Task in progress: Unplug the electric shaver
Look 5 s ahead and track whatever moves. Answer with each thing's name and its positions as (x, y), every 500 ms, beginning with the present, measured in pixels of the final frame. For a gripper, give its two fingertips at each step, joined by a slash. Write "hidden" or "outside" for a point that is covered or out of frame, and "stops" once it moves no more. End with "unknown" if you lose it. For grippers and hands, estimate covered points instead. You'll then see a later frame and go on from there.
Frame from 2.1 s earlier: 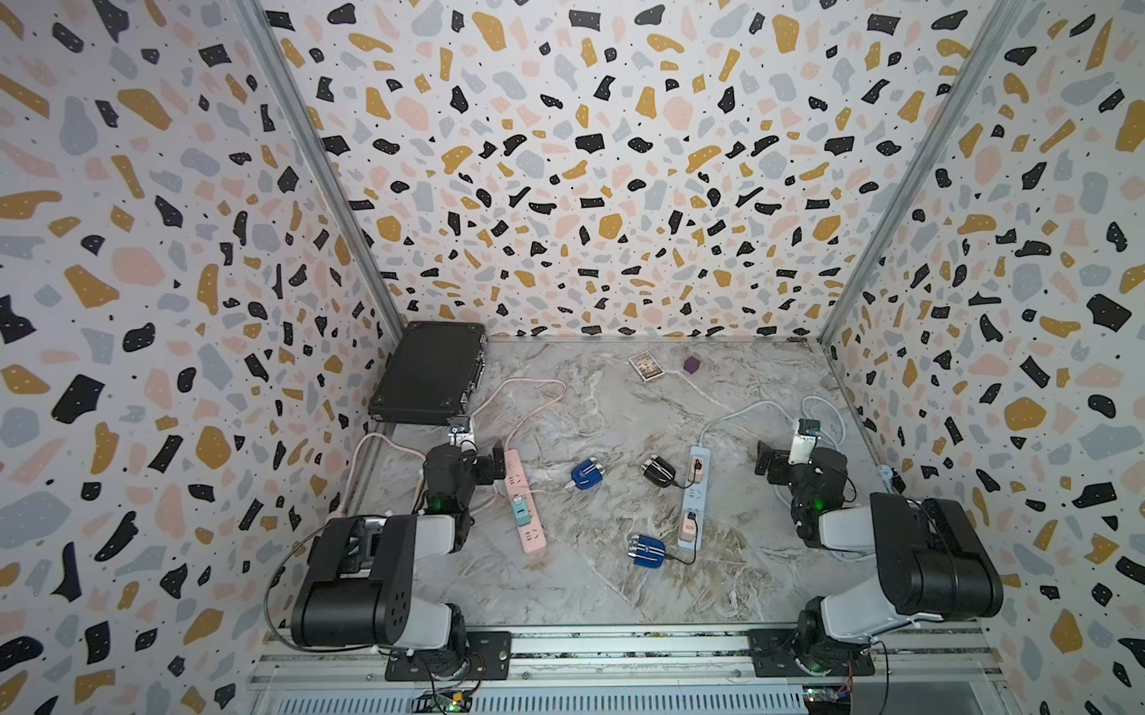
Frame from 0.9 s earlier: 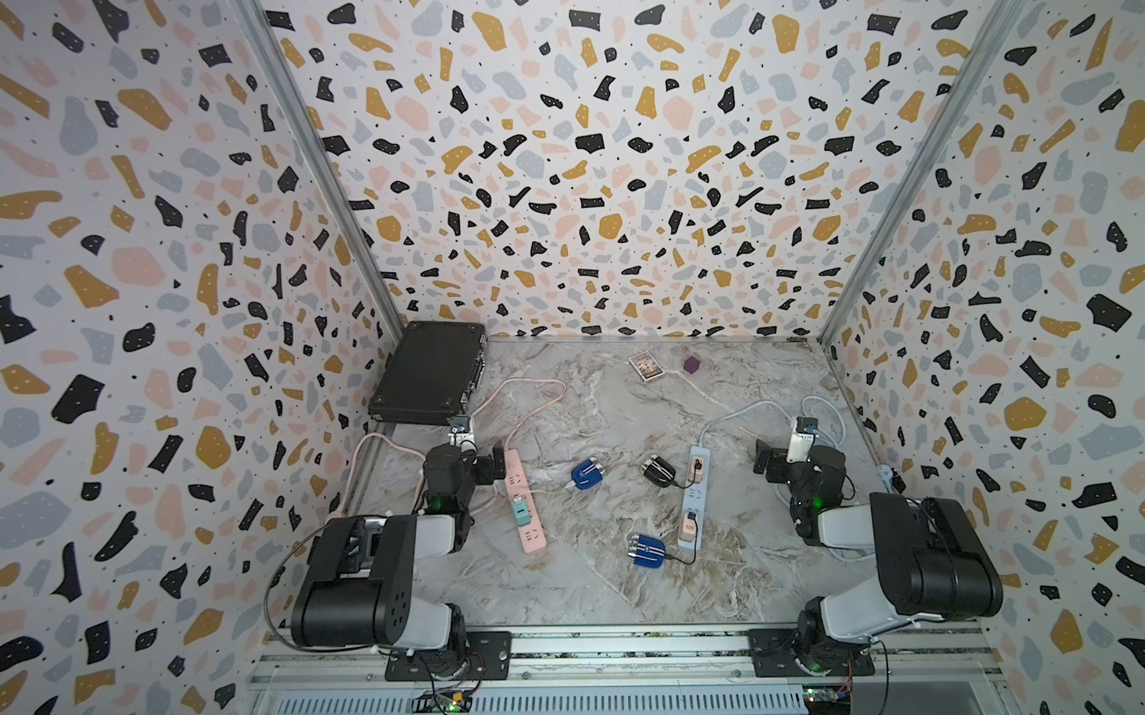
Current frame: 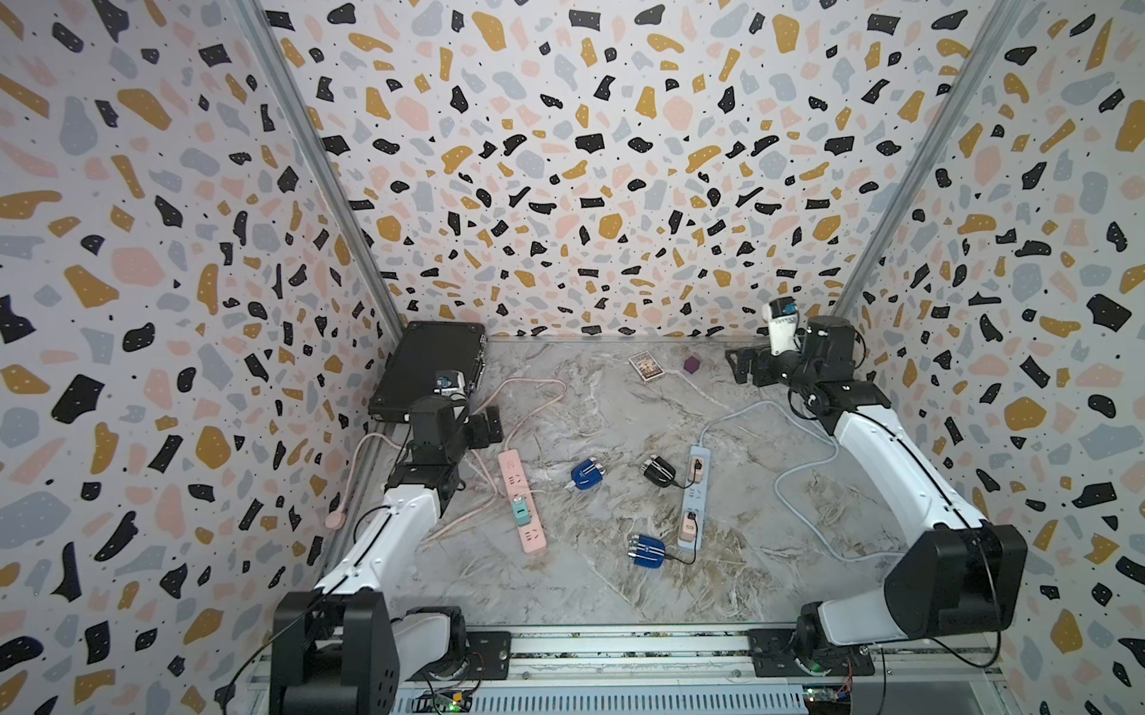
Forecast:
robot's left gripper: (452, 413)/(498, 409) (467, 421)/(512, 414) (470, 433)/(514, 424) stops
robot's right gripper: (723, 353)/(765, 344) (617, 466)/(636, 428) (596, 482)/(602, 438) (579, 497)/(581, 453) (573, 489)/(571, 446) (578, 493)/(576, 451) (586, 488)/(586, 452) (589, 493)/(591, 455) (582, 482)/(583, 441) (580, 495)/(578, 456) (581, 491)/(580, 462)

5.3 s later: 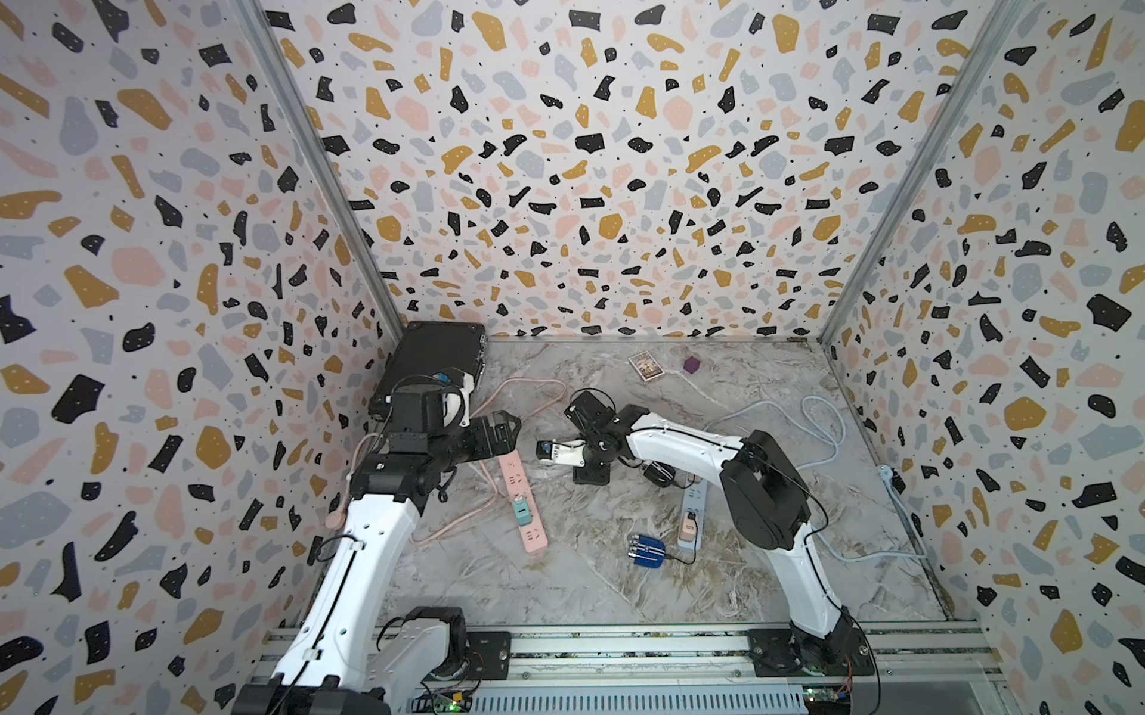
robot's left gripper: (477, 431)/(520, 423) (481, 430)/(523, 422) (484, 430)/(525, 421) (486, 429)/(526, 420) (497, 424)/(534, 416) (499, 423)/(535, 415) (499, 423)/(535, 415) (499, 424)/(535, 415) (518, 429)/(541, 419) (534, 448)/(550, 433) (563, 475)/(583, 459)
robot's right gripper: (578, 482)/(579, 461) (588, 500)/(594, 462) (592, 503)/(597, 467) (596, 500)/(600, 470) (599, 501)/(604, 468) (591, 496)/(596, 460) (590, 502)/(593, 475) (596, 499)/(600, 473) (600, 472)/(609, 447) (602, 463)/(615, 438) (602, 463)/(616, 439)

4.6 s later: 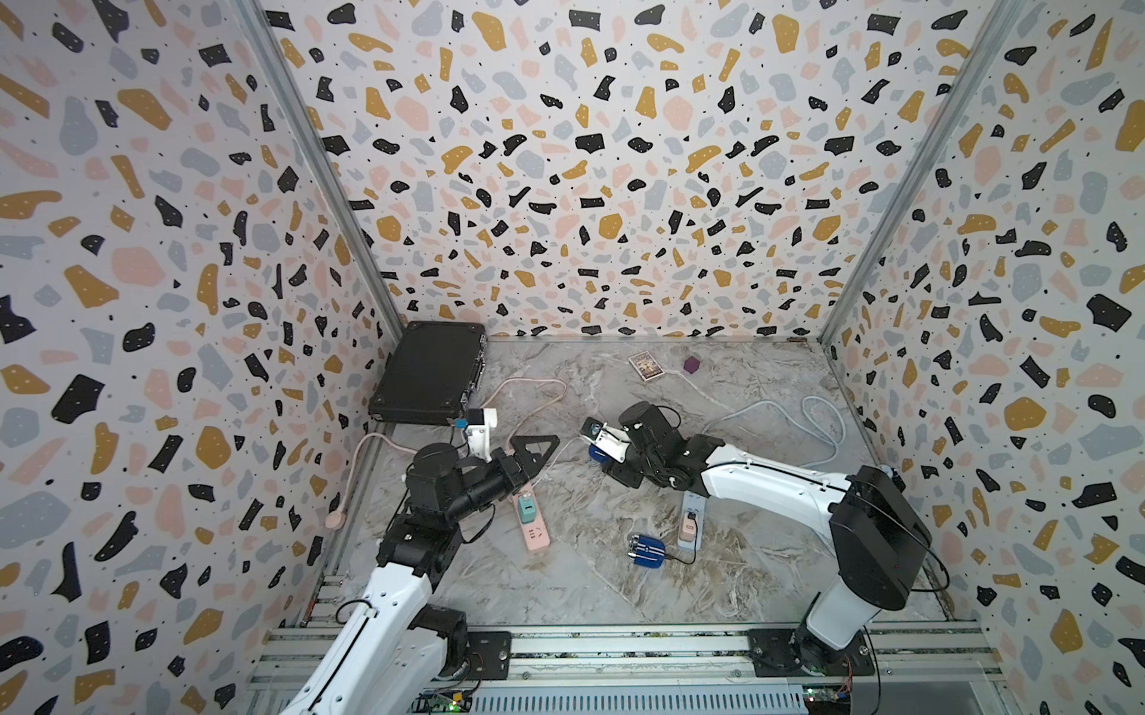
blue electric shaver: (603, 456) (600, 461) (592, 480) (585, 483) (579, 485) stops
robot's left gripper: (541, 455)/(557, 440) (561, 475)/(582, 460) (549, 480)/(571, 465) (544, 486)/(564, 474) (544, 482)/(563, 471) (543, 474)/(559, 464) (547, 465)/(560, 458) stops
robot's right gripper: (604, 463)/(617, 438) (599, 468)/(613, 443) (592, 491)/(603, 464) (578, 495)/(590, 467) (574, 494)/(587, 467) stops

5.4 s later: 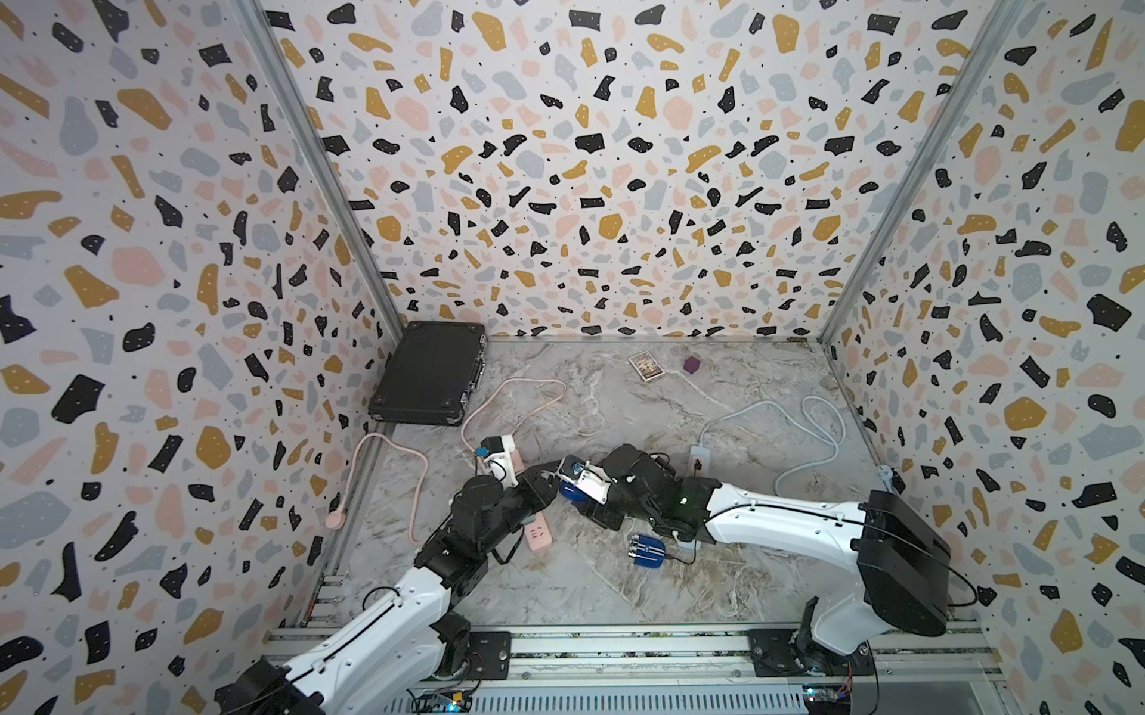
blue electric shaver: (574, 493) (574, 493) (573, 493) (570, 496) (569, 501) (566, 505) (564, 509) (564, 512) (564, 513) (594, 520) (610, 520)
robot's left gripper: (556, 467)/(562, 463) (560, 469)/(562, 467) (559, 467)/(560, 466) (553, 465)/(554, 464) (552, 472)/(553, 471) (550, 476)/(551, 475) (549, 479)/(550, 478) (546, 481)/(547, 480) (547, 483)/(549, 483) (531, 448)/(532, 448) (531, 451)/(532, 451)
robot's right gripper: (574, 503)/(587, 474) (574, 502)/(587, 474) (573, 501)/(587, 473) (569, 497)/(583, 469) (569, 505)/(582, 476) (568, 509)/(581, 481) (568, 513)/(581, 485) (564, 515)/(577, 487) (566, 519)/(579, 490) (609, 534)/(622, 509) (618, 535)/(630, 509)

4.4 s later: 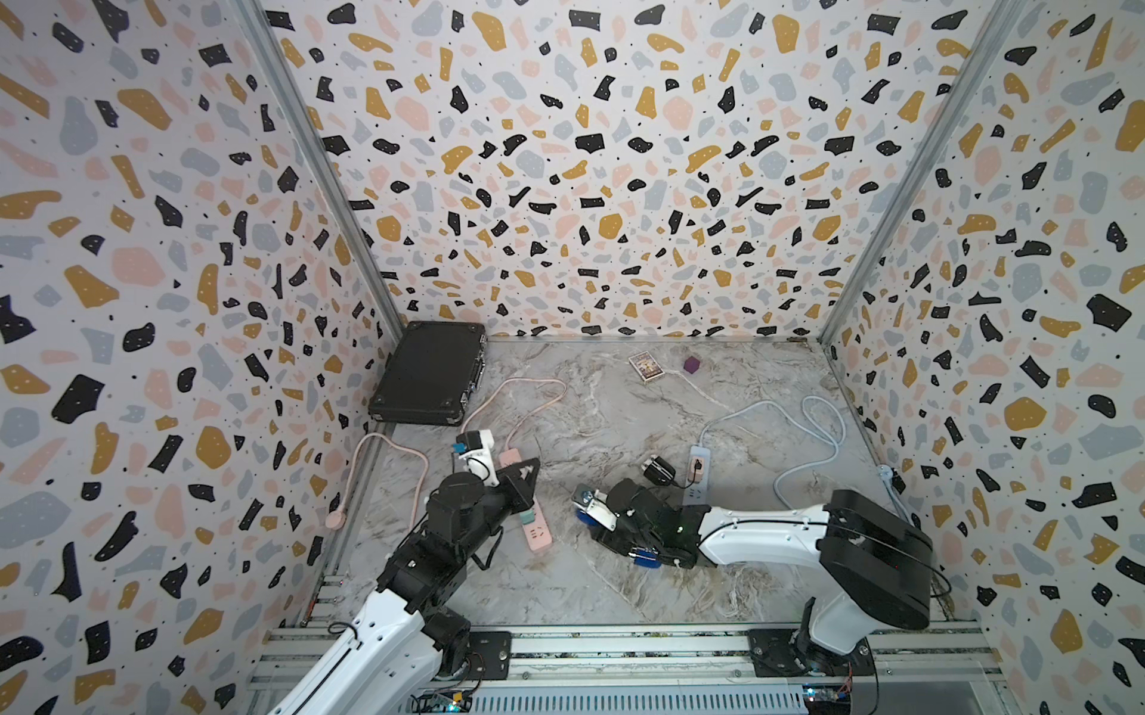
blue electric shaver: (590, 520) (606, 520) (602, 501) (593, 483) (588, 474) (590, 471) (591, 468) hidden hidden hidden hidden
thin white charging cable: (540, 479) (542, 478) (544, 477) (546, 477) (541, 480) (530, 488) (520, 496) (511, 499) stops
robot's left gripper: (536, 462)/(538, 462) (530, 447)/(531, 447) (535, 463)/(536, 462) (537, 464)/(538, 464) (538, 464)/(539, 464) (542, 472)/(556, 466) (545, 461)/(578, 455) (485, 416)/(535, 414) (464, 423)/(513, 416) stops
robot's right gripper: (590, 526)/(604, 499) (618, 536)/(631, 511) (599, 503)/(612, 479) (596, 496)/(608, 473) (586, 484)/(601, 459) (602, 473)/(625, 445) (612, 473)/(636, 446) (549, 499)/(573, 469) (533, 533)/(556, 505) (522, 524)/(546, 497) (512, 523)/(533, 499)

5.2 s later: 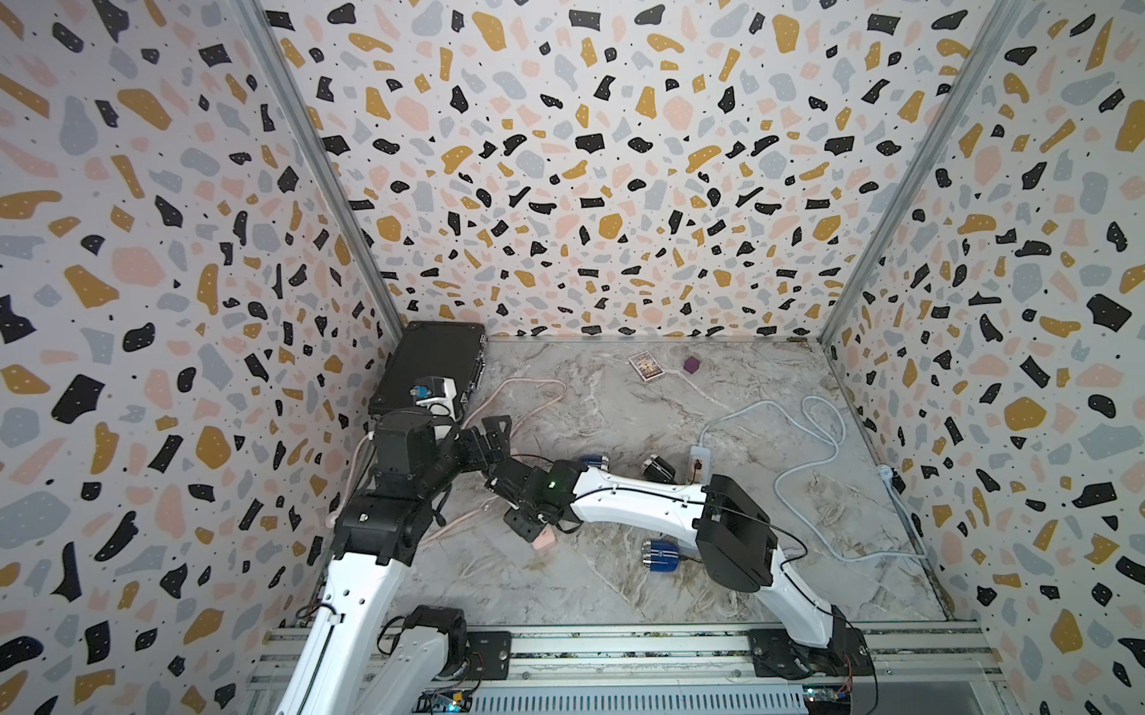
pink power strip: (528, 497) (528, 492) (551, 497) hidden hidden hidden hidden hidden hidden hidden (574, 506)
thin white charging cable: (506, 499) (503, 502) (535, 511) (537, 513) stops
robot's left gripper: (462, 428)/(509, 419) (462, 429)/(509, 420) (489, 444)/(521, 436) (509, 470)/(528, 466) (528, 476)/(550, 473) (541, 462)/(554, 461) (543, 472)/(559, 470) stops
robot's right gripper: (518, 521)/(533, 503) (529, 512)/(538, 501) (562, 518)/(570, 506) (562, 520)/(570, 508) (562, 521)/(570, 509) (563, 519)/(571, 508) (564, 519)/(572, 508) (569, 520)/(577, 509) (570, 518)/(578, 507) stops

